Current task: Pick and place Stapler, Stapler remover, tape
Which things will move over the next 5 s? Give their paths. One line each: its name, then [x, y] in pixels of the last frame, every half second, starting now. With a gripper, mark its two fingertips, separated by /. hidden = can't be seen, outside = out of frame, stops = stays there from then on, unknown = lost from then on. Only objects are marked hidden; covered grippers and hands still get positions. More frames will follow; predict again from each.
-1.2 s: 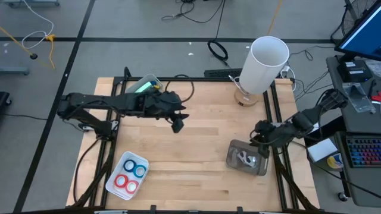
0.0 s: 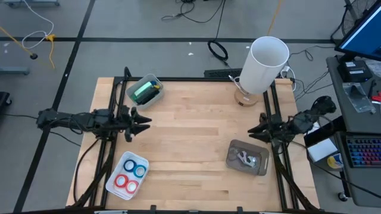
robot's right gripper: [249, 135]/[248, 132] [246, 136]/[245, 133] [251, 128]/[251, 125] [245, 131]/[245, 128] [244, 128]/[244, 125] [239, 136]/[238, 133] [240, 132]/[239, 129] stops

